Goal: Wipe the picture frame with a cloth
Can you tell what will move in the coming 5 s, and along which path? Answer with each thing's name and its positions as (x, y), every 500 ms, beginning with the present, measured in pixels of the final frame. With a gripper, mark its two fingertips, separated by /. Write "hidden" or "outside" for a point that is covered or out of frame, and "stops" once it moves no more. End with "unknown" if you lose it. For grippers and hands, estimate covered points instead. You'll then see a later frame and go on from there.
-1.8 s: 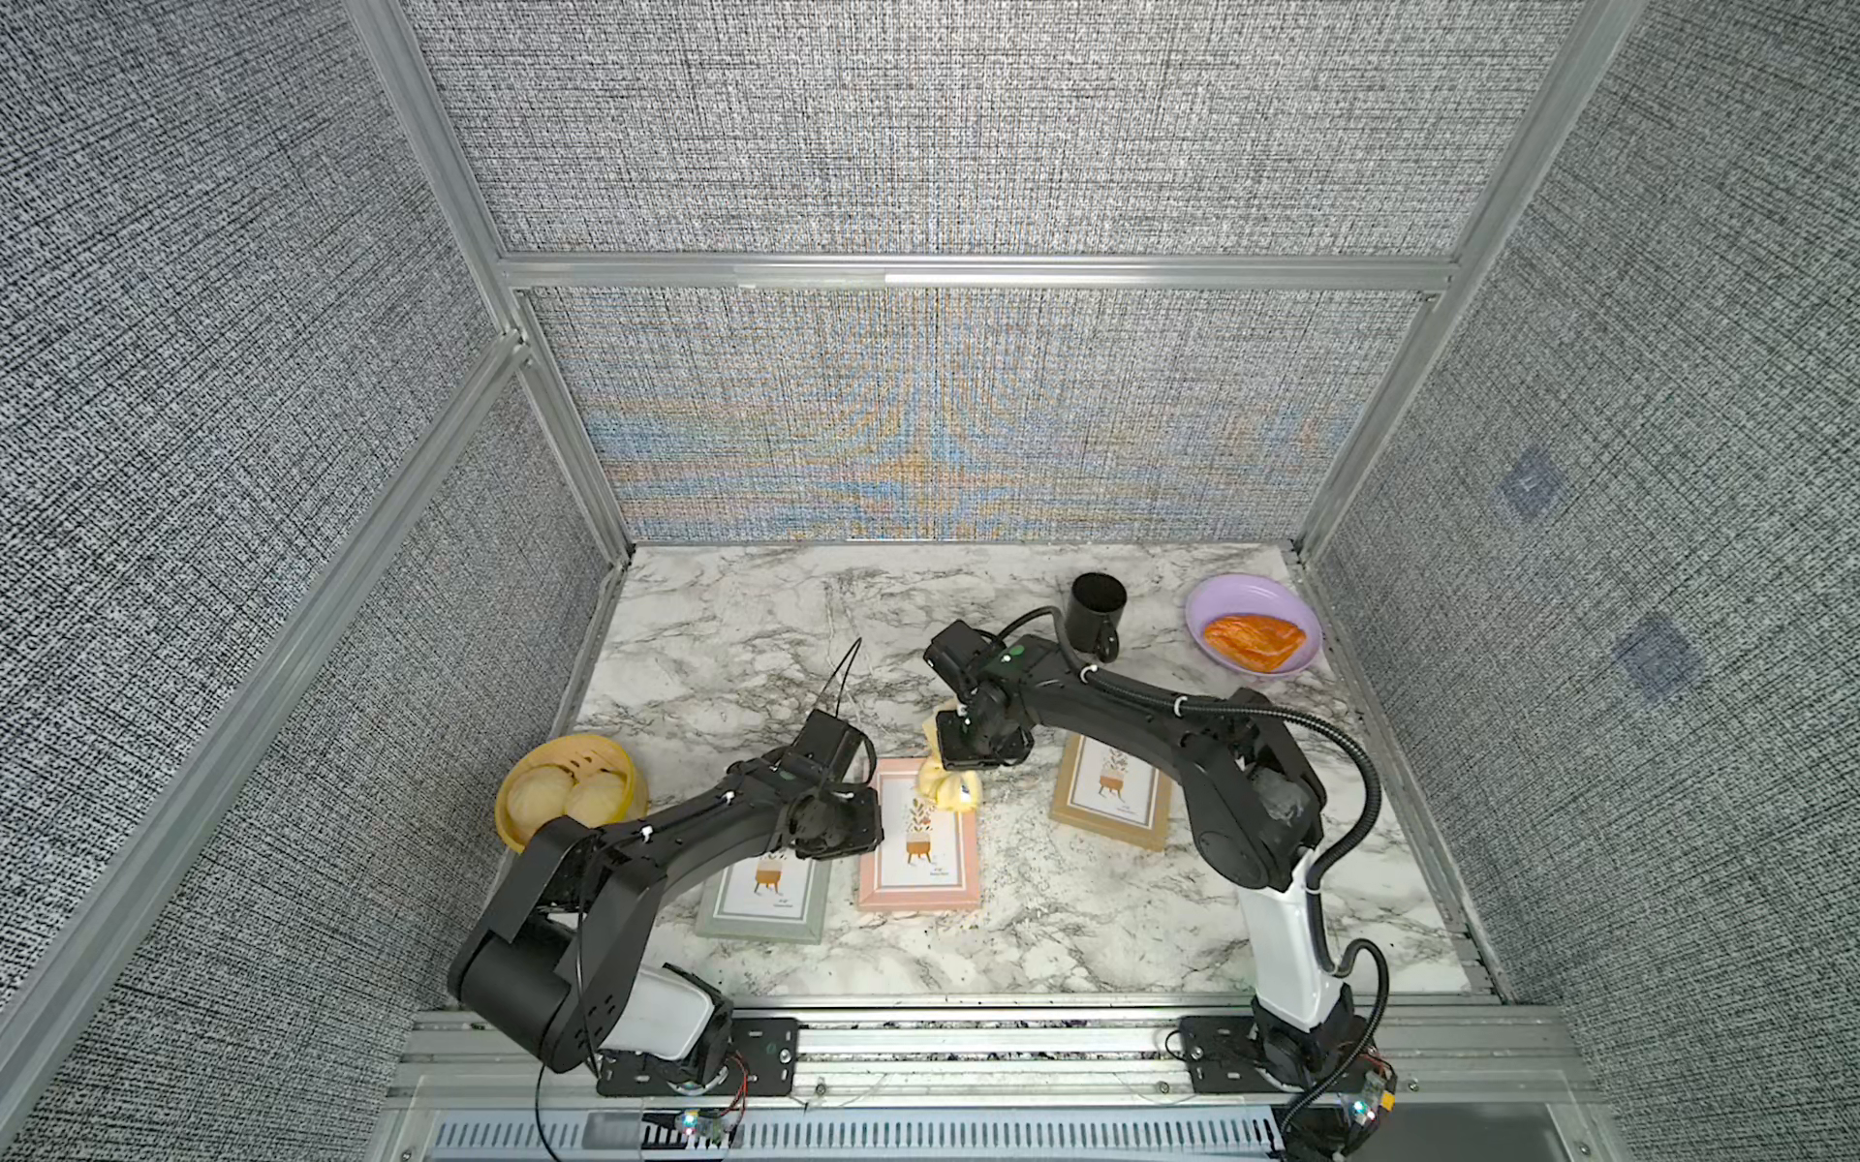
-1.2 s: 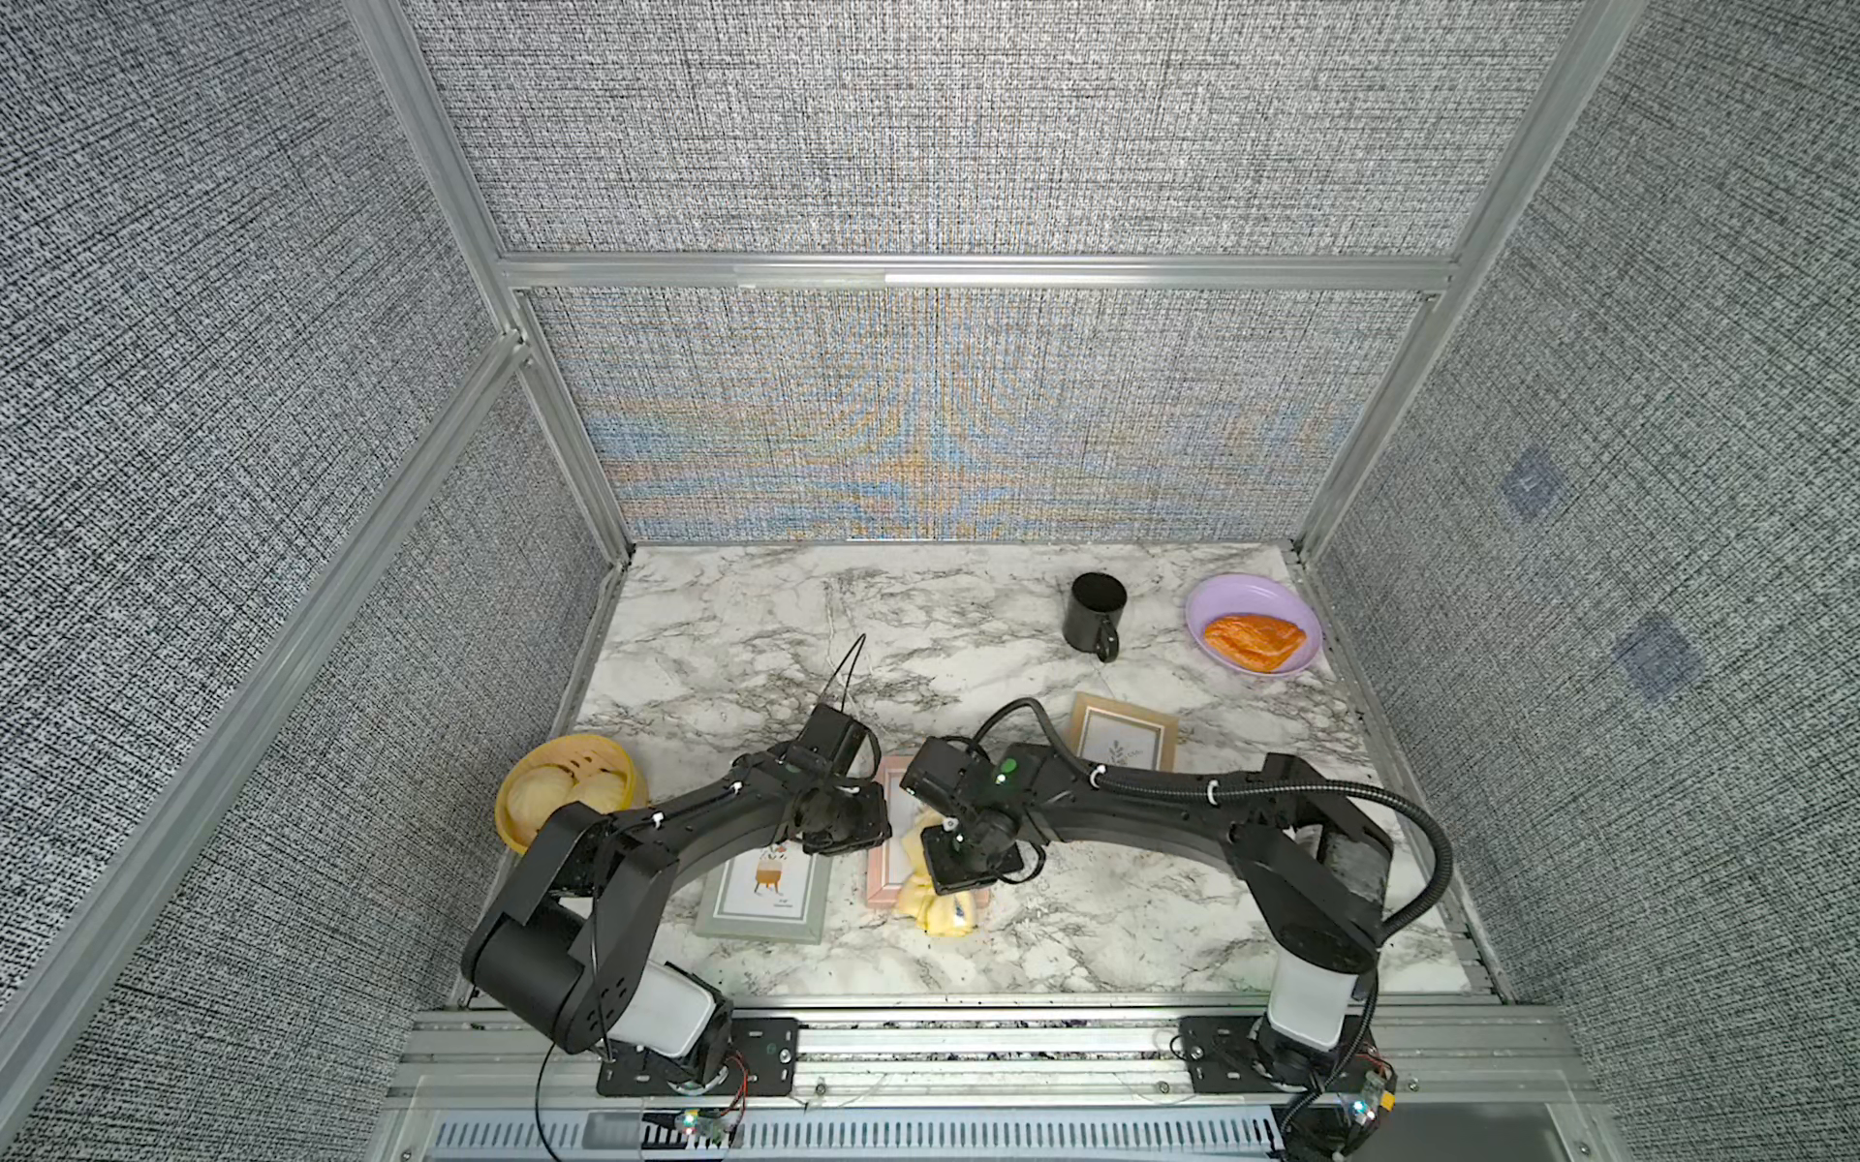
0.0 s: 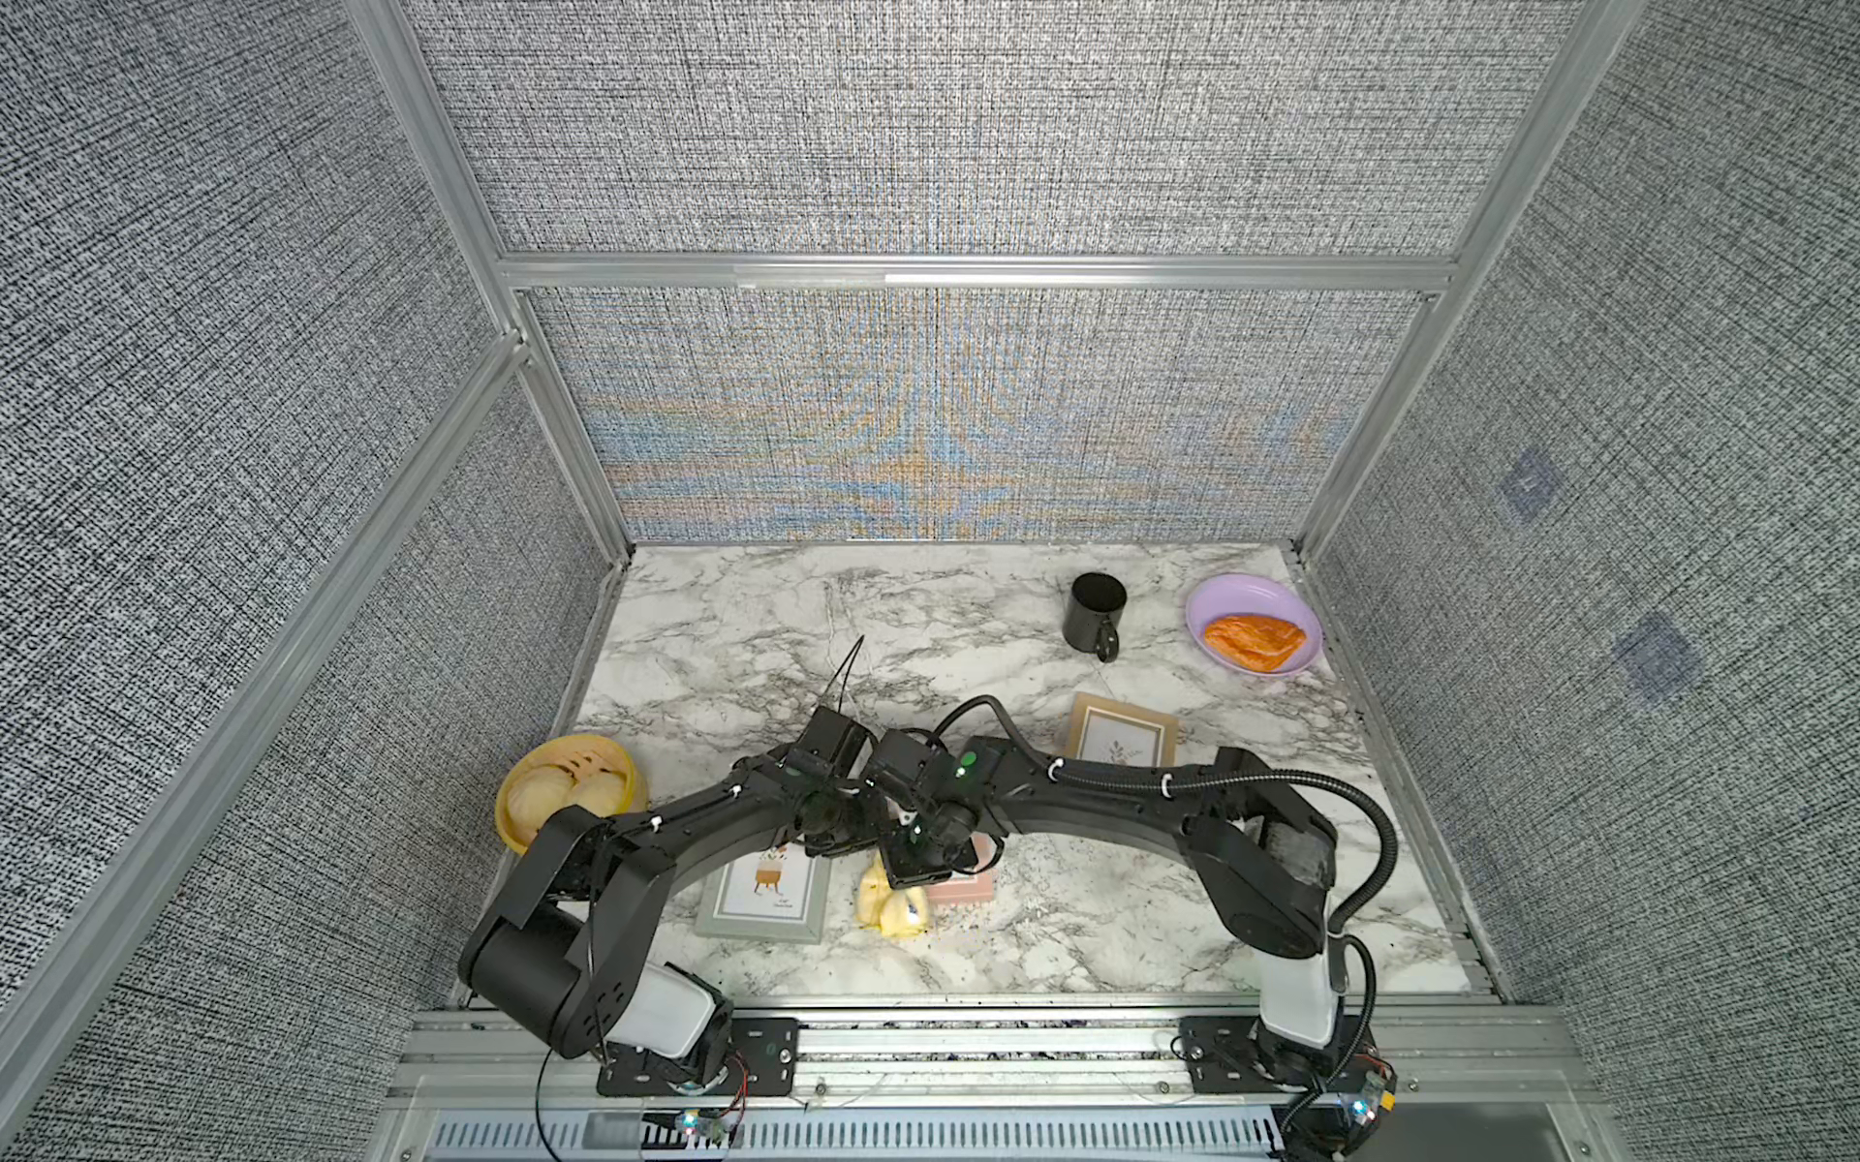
yellow cloth: (892, 898) (941, 895) (953, 884) (966, 879) (943, 864) (927, 841) (934, 829) (946, 819) (953, 837) (944, 841) (996, 820)
robot's left gripper: (872, 836)/(887, 832) (872, 835)/(887, 831) (871, 836)/(886, 832) (872, 834)/(886, 830) (872, 833)/(885, 829) (876, 829)/(889, 826) (876, 830)/(889, 826) (876, 830)/(888, 827) (875, 829)/(888, 826) (855, 828)/(867, 826) (858, 797)/(895, 790)
robot's right gripper: (899, 878)/(902, 878) (991, 881)/(994, 881) (918, 863)/(921, 863) (991, 867)/(994, 866) (921, 849)/(924, 848) (950, 824)/(953, 823) (947, 788)/(950, 788) (910, 790)/(913, 790) (965, 811)/(968, 811) (945, 845)/(947, 844) (998, 804)/(1001, 804)

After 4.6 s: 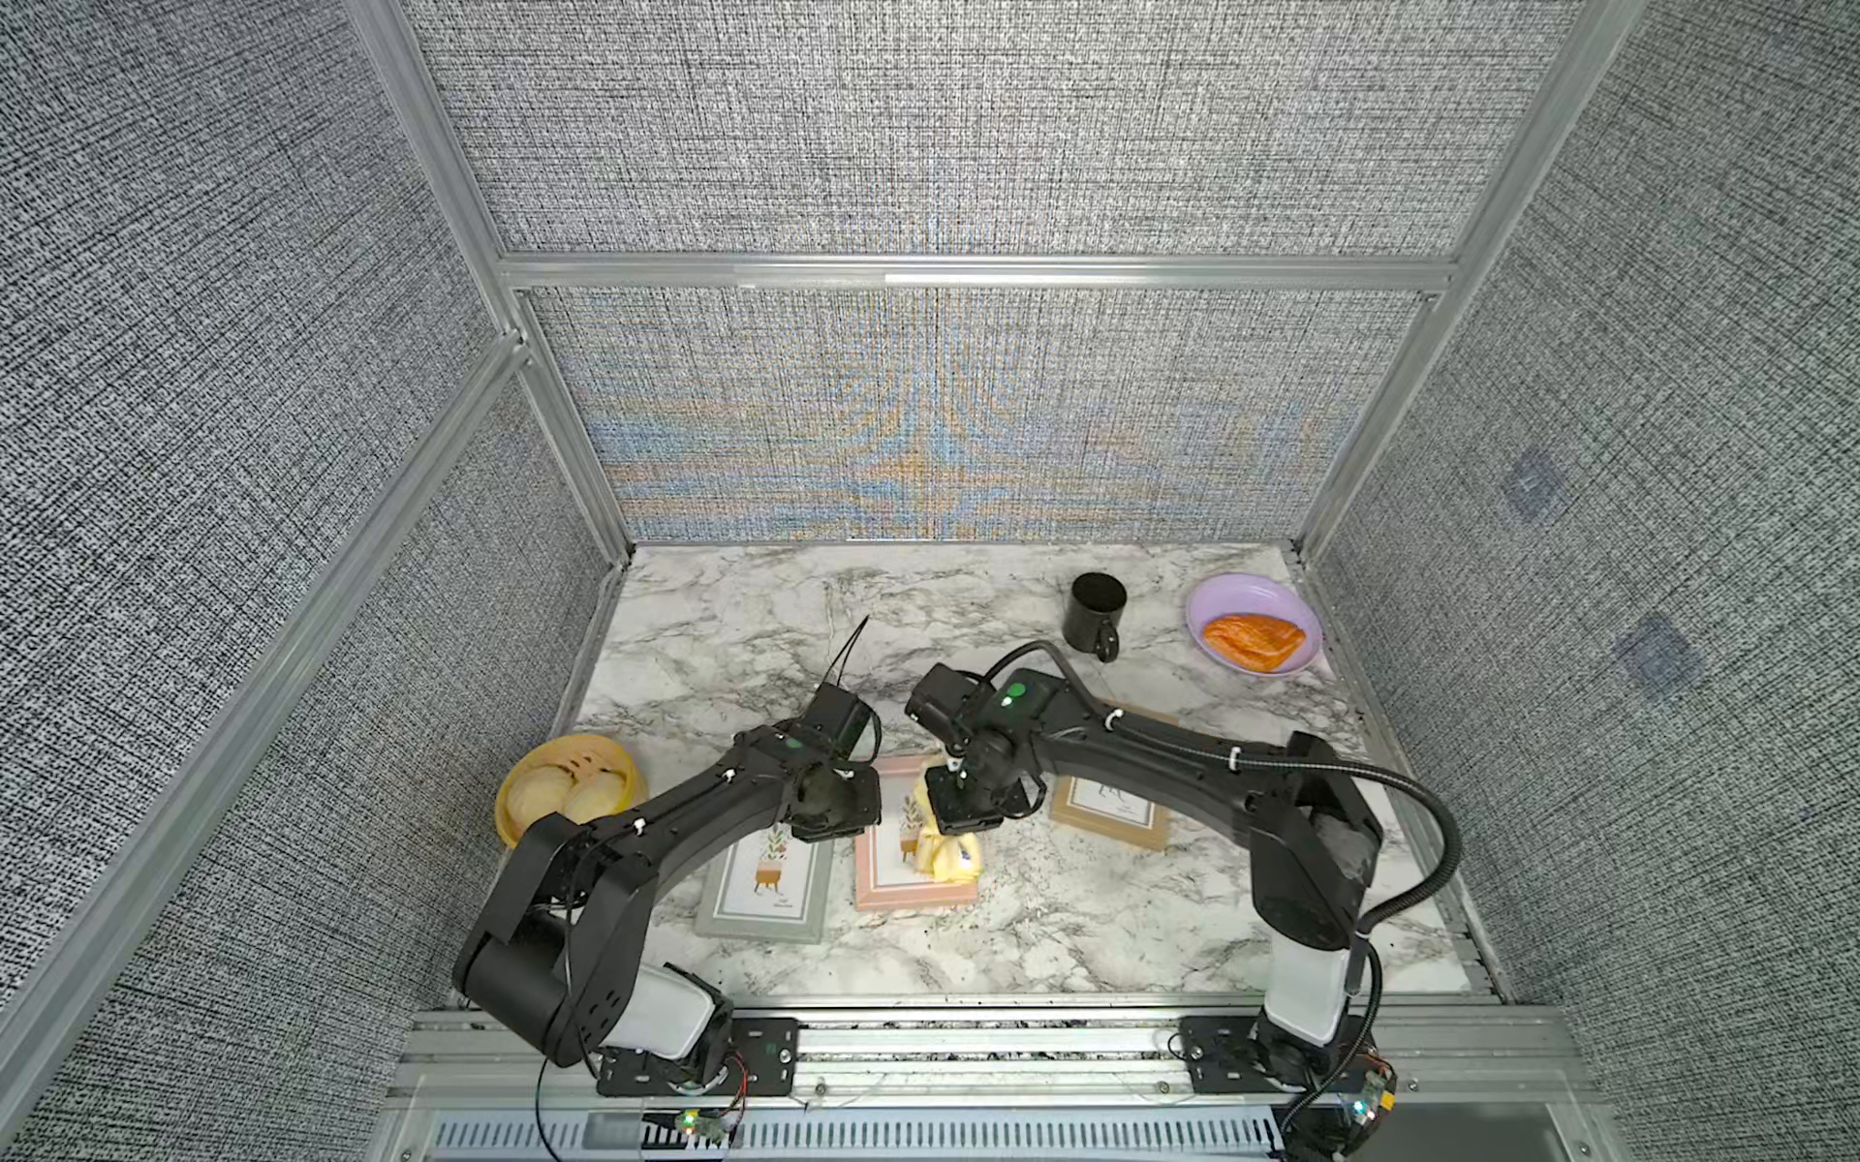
yellow cloth: (942, 840) (1009, 815) (1079, 810) (1116, 817) (1133, 813) (1160, 813) (1172, 816) (1174, 816) (1151, 813) (1099, 787) (1060, 756)
wooden picture frame: (1119, 770) (1119, 770) (1117, 770) (1114, 770) (1116, 770) (1118, 775) (1114, 776) (1081, 790) (1049, 834) (1040, 860) (1038, 860)
robot's left gripper: (862, 820)/(864, 820) (877, 787)/(916, 781) (947, 799)/(989, 803) (922, 823)/(960, 829) (948, 795)/(991, 803) (1046, 764)/(1090, 773) (1043, 780)/(1078, 788) (1021, 803)/(1039, 807) (984, 865)/(1001, 869) (963, 893)/(1005, 897) (963, 826)/(1003, 825)
robot's right gripper: (953, 829)/(956, 828) (1014, 803)/(1016, 803) (1097, 803)/(1101, 804) (1126, 812)/(1129, 813) (1146, 810)/(1148, 812) (1173, 809)/(1176, 810) (1185, 815)/(1188, 816) (1186, 816)/(1189, 817) (1158, 815)/(1161, 816) (1106, 782)/(1109, 783) (1062, 749)/(1065, 750)

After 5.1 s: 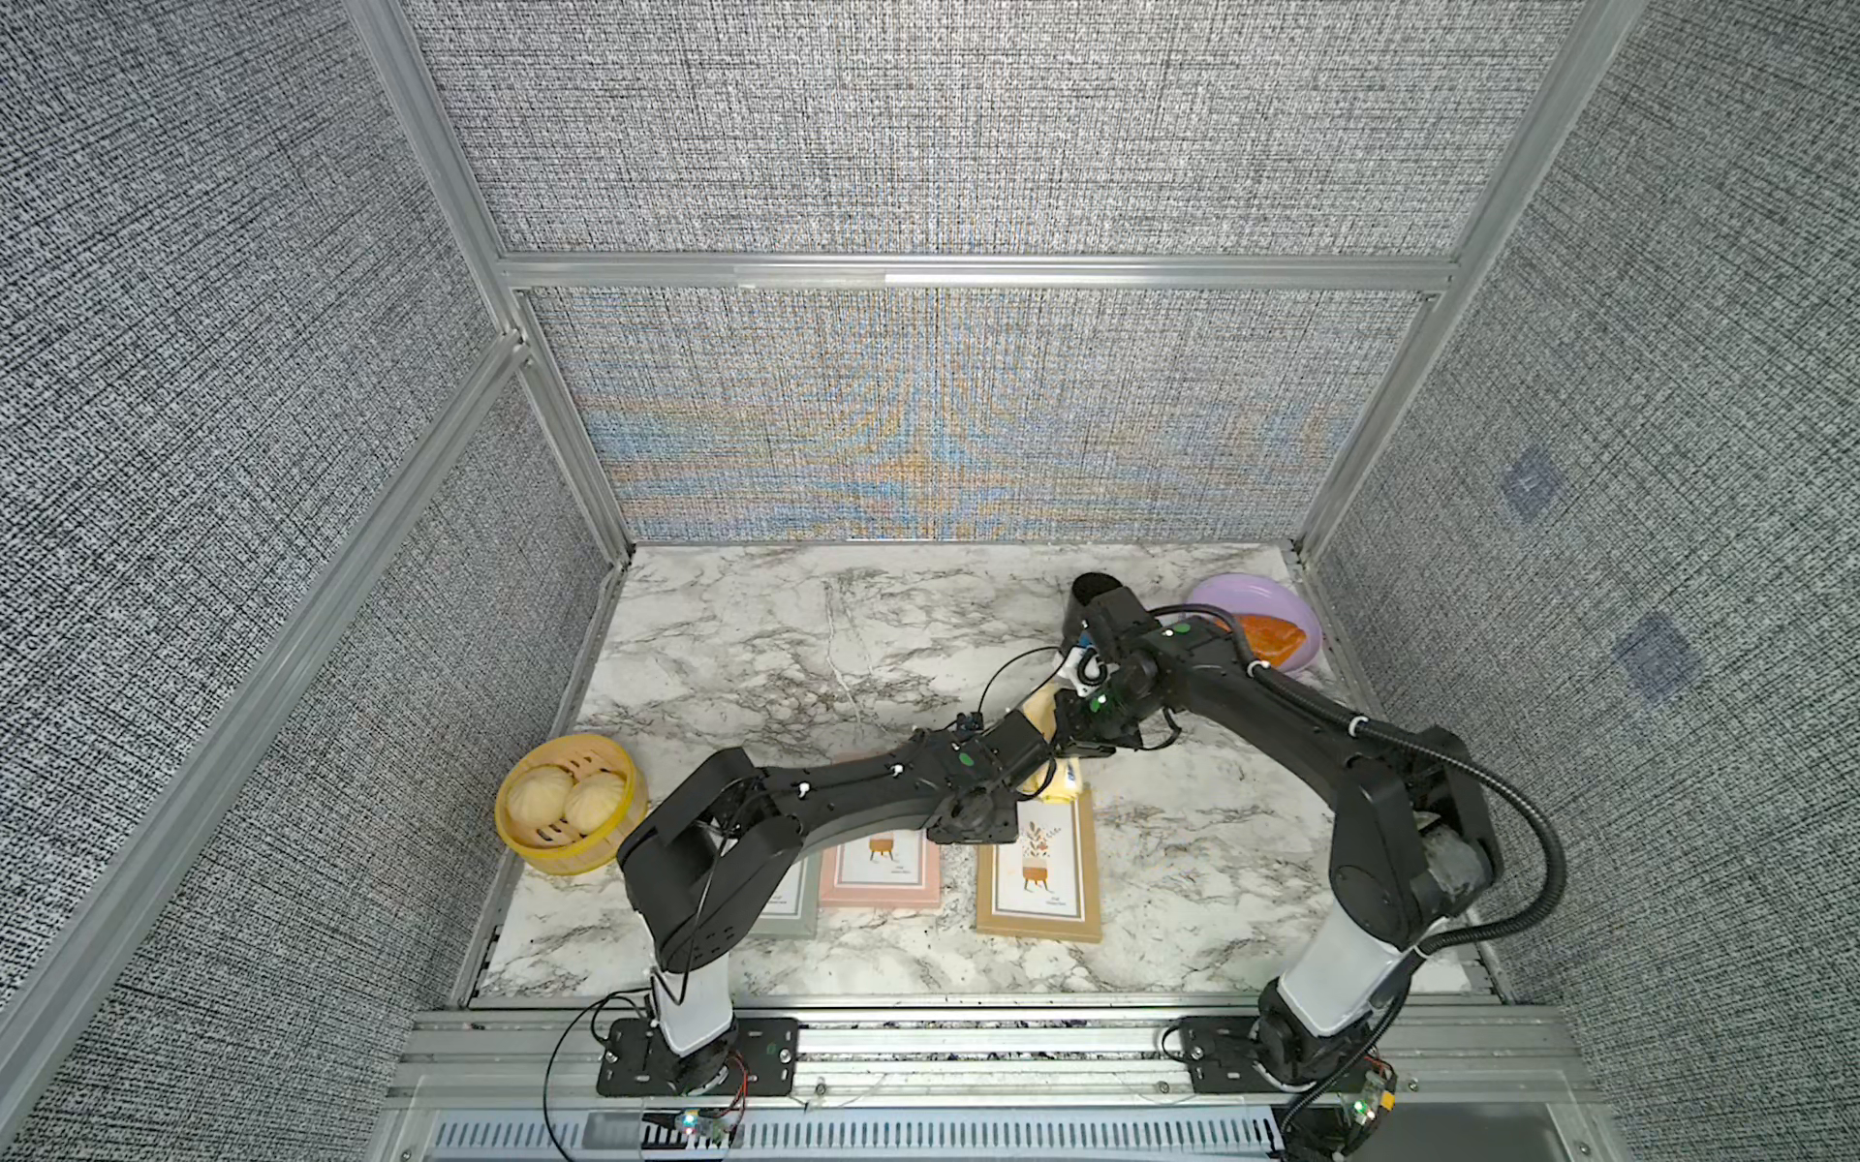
yellow cloth: (1052, 749) (1032, 790) (1058, 787) (1024, 792) (1025, 791) (1023, 793) (1040, 790) (1029, 796) (1060, 828) (1091, 904) (1061, 798)
robot's right gripper: (1052, 752)/(1054, 753) (1022, 773)/(1025, 773) (1068, 782)/(1070, 782) (1006, 776)/(1008, 776) (1067, 784)/(1069, 784) (1014, 776)/(1016, 775) (1040, 779)/(1043, 778) (1023, 778)/(1026, 778) (1074, 826)/(1077, 826) (1095, 895)/(1098, 895) (1062, 782)/(1065, 782)

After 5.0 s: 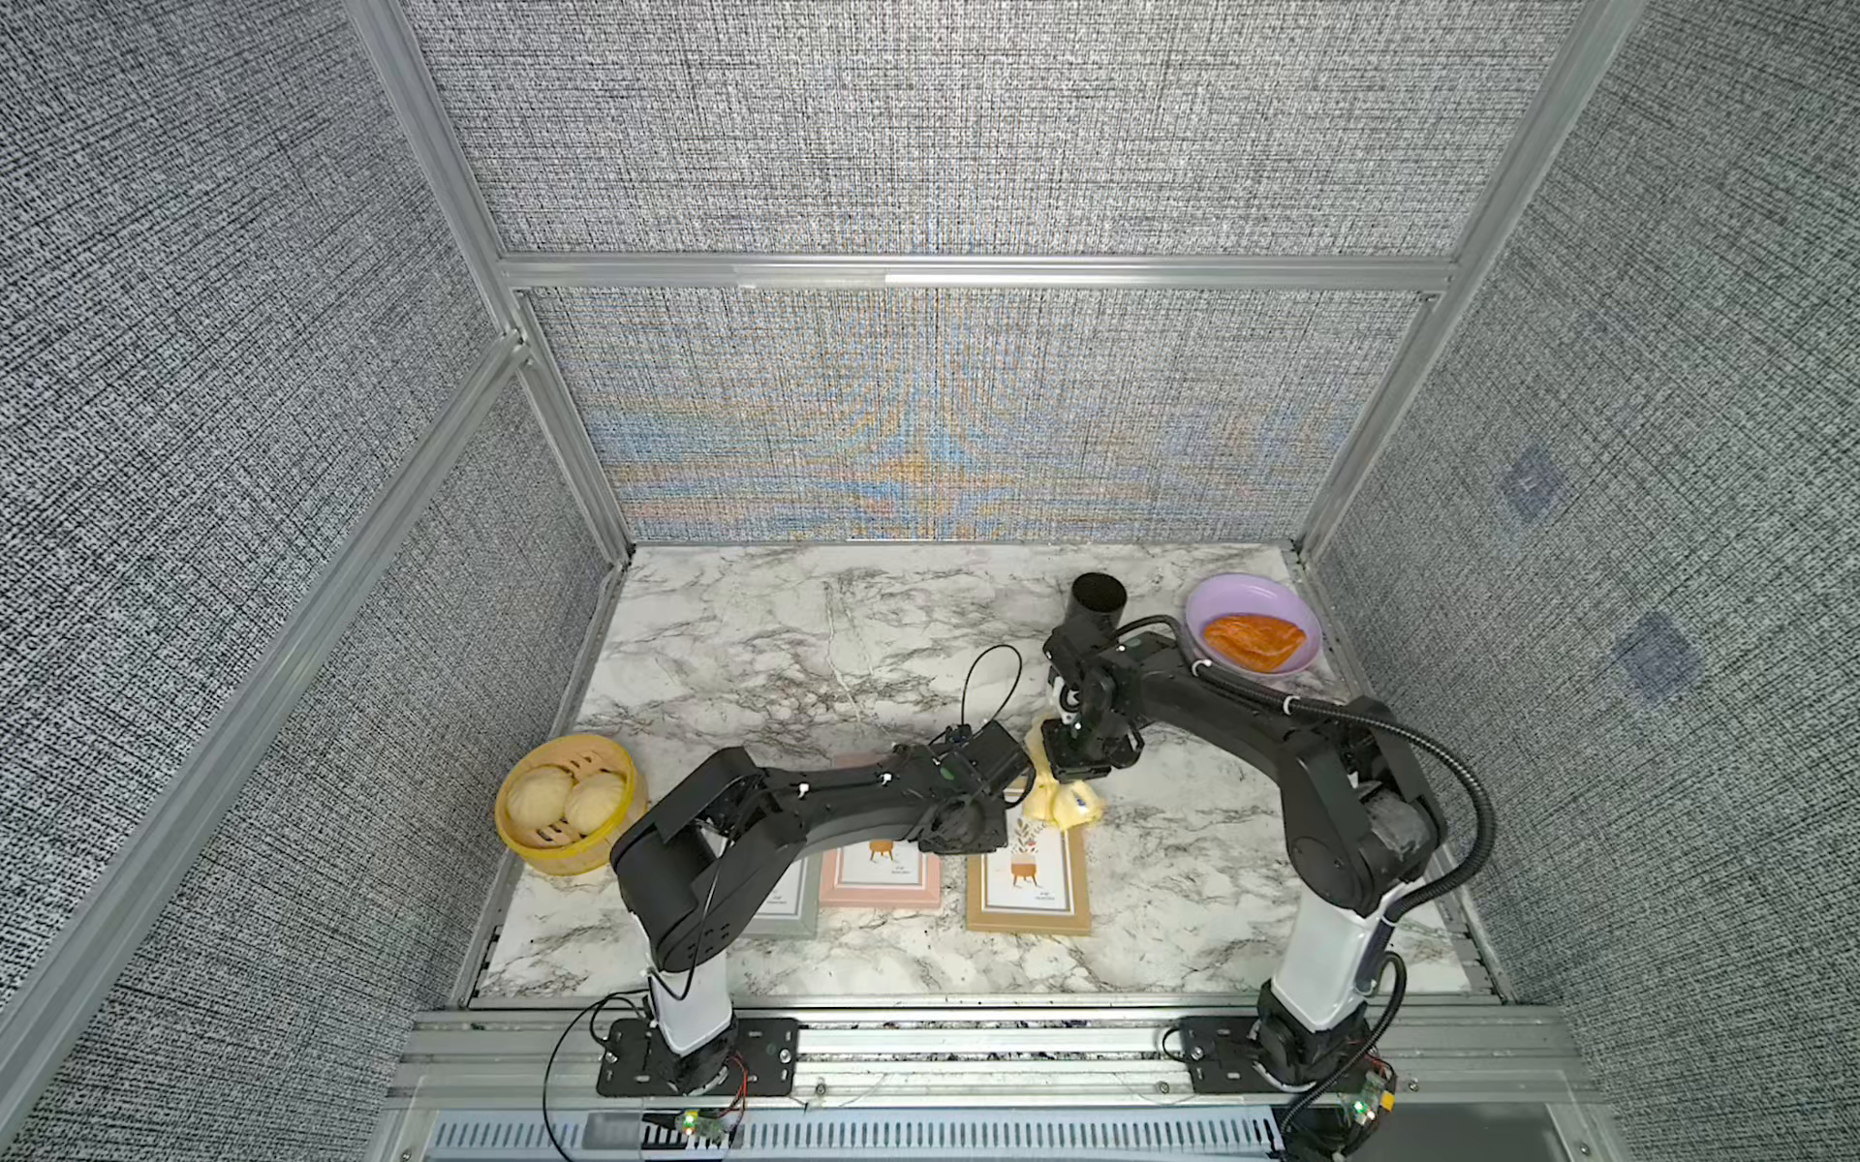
yellow cloth: (1061, 793) (1070, 871) (1068, 815) (1070, 848) (1076, 887) (1083, 888) (1075, 893) (1045, 903) (1056, 899) (1039, 898) (1058, 901)
robot's right gripper: (1062, 778)/(1064, 778) (1078, 900)/(1081, 900) (1064, 766)/(1067, 766) (1081, 888)/(1084, 888) (1070, 785)/(1072, 785) (1081, 867)/(1084, 867) (1090, 901)/(1094, 902) (1044, 898)/(1046, 898) (1073, 895)/(1076, 896) (1027, 894)/(1030, 894) (1091, 897)/(1094, 897)

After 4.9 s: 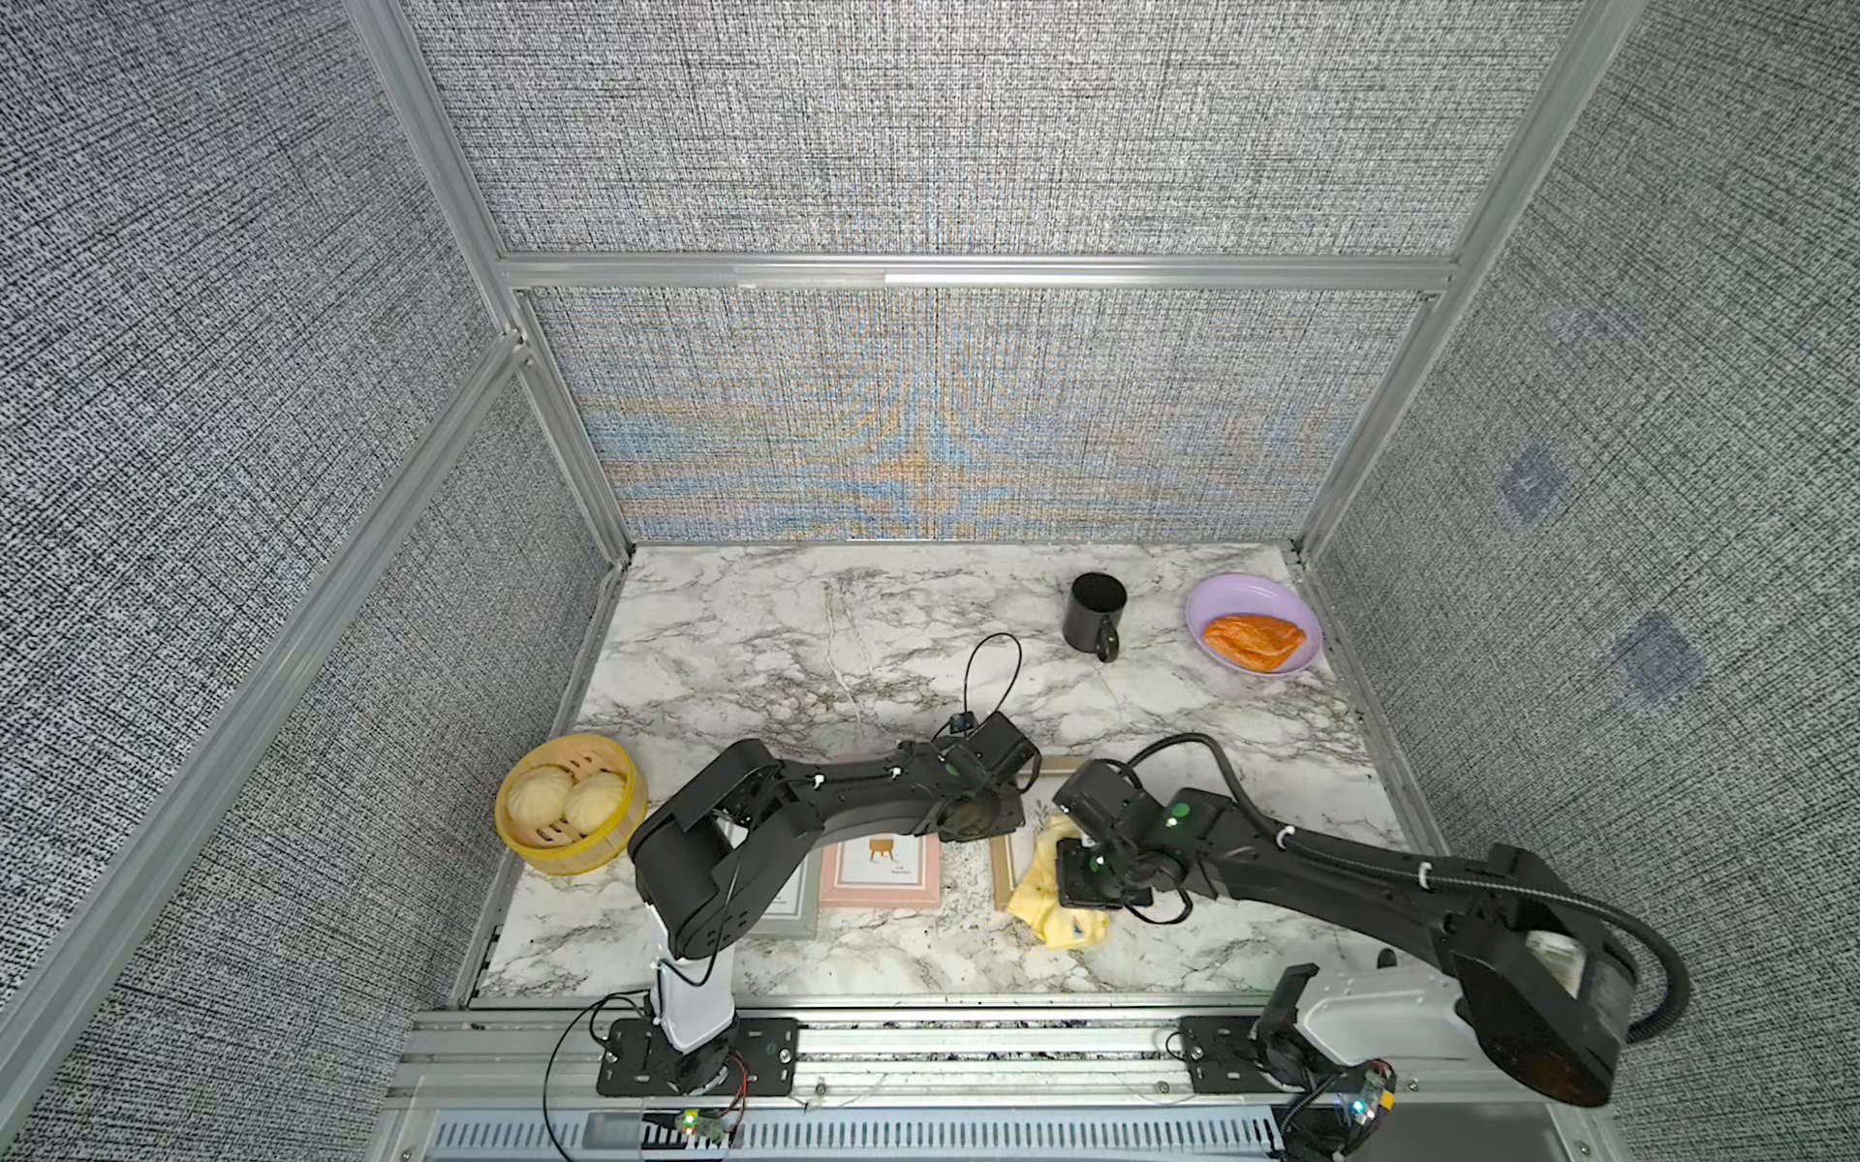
yellow cloth: (1058, 901) (1061, 903) (1095, 910) (1103, 902) (1080, 871) (1058, 839) (1052, 828) (1062, 822) (1074, 826) (1068, 846) (1061, 867)
robot's right gripper: (1066, 894)/(1069, 894) (1065, 897)/(1068, 897) (1080, 898)/(1083, 898) (1083, 896)/(1085, 896) (1083, 876)/(1086, 877) (1065, 825)/(1067, 825) (1063, 789)/(1066, 790) (1044, 807)/(1047, 807) (1076, 811)/(1079, 811) (1086, 830)/(1089, 830) (1049, 859)/(1052, 858)

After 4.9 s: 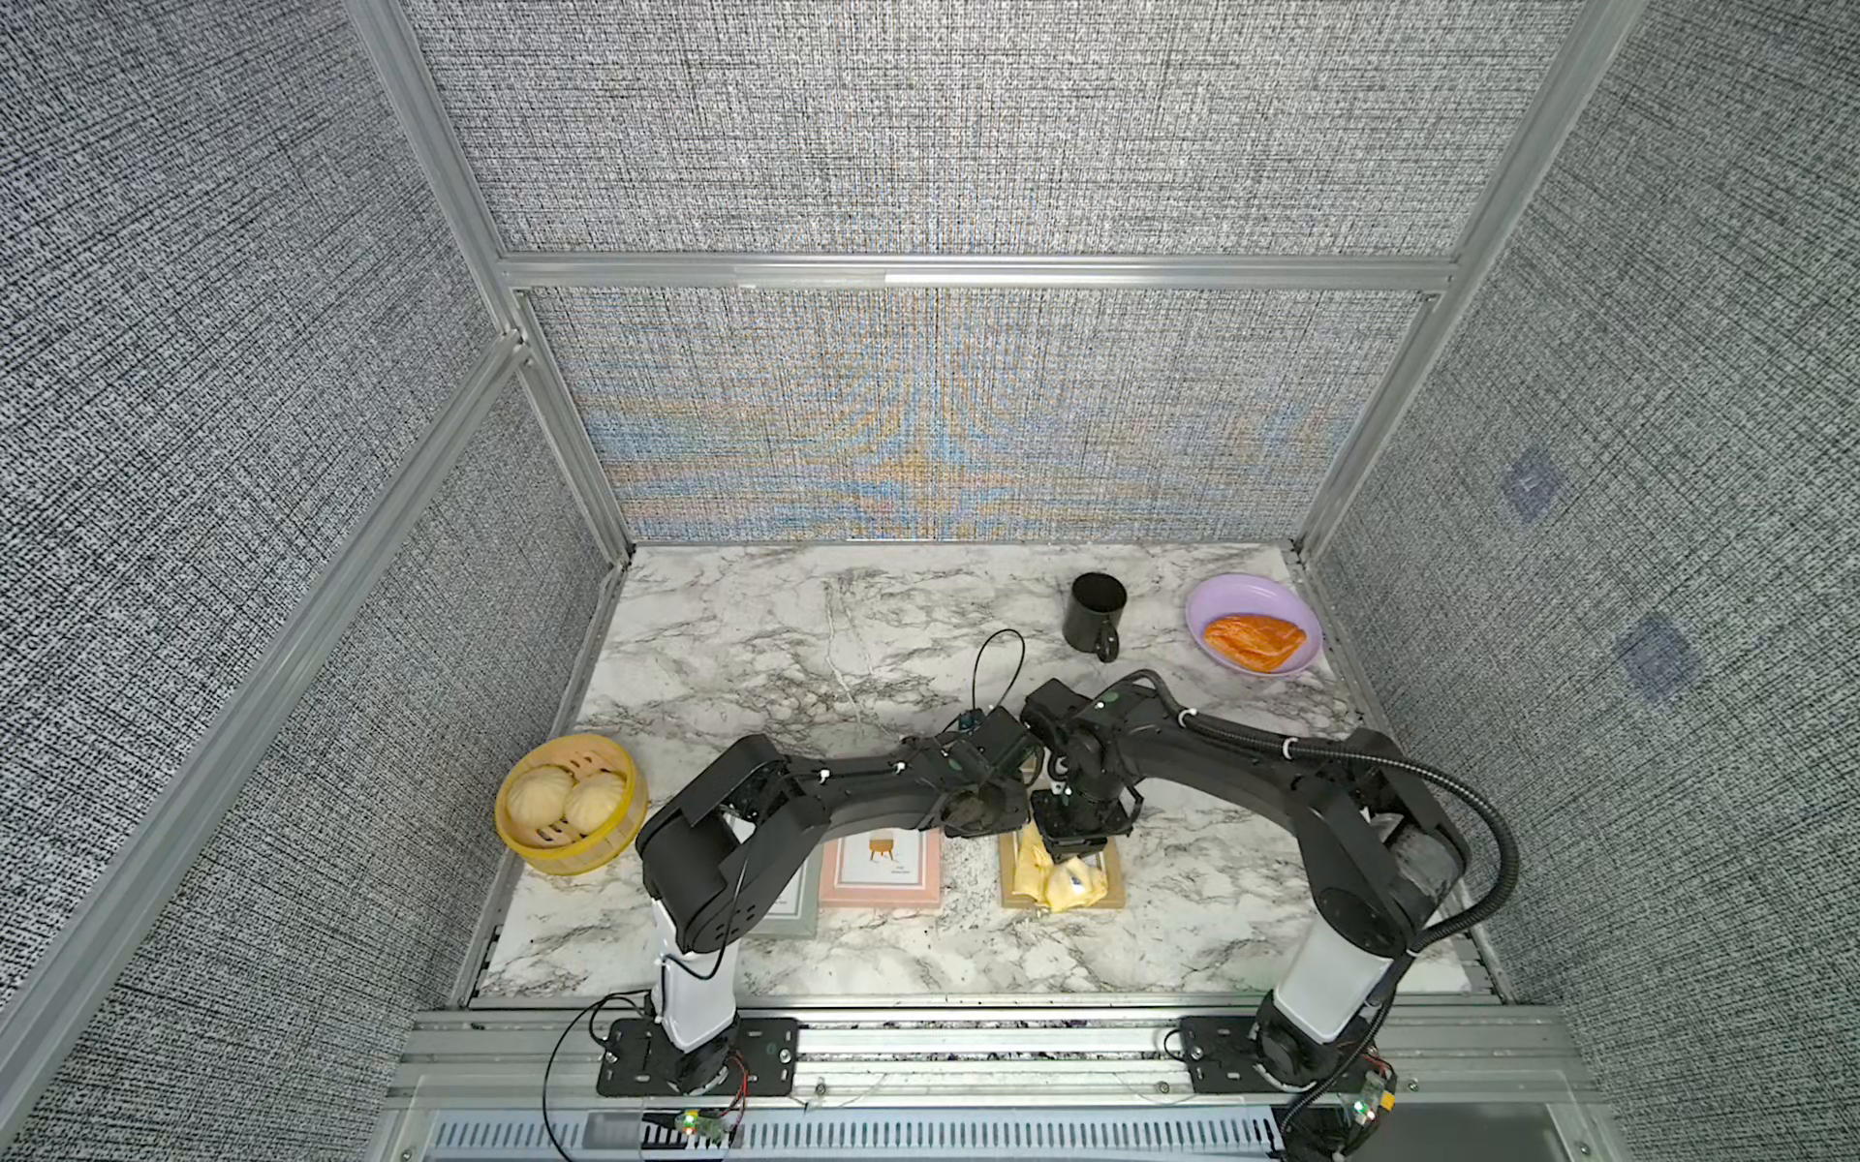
robot's right gripper: (1057, 860)/(1059, 860) (1085, 850)/(1087, 850) (1045, 842)/(1048, 842) (1078, 860)/(1081, 859) (1046, 867)/(1049, 867) (1042, 831)/(1045, 831) (1041, 856)/(1044, 856) (1034, 868)/(1036, 869) (1052, 866)/(1055, 867) (1055, 870)/(1058, 870) (1105, 890)/(1108, 890)

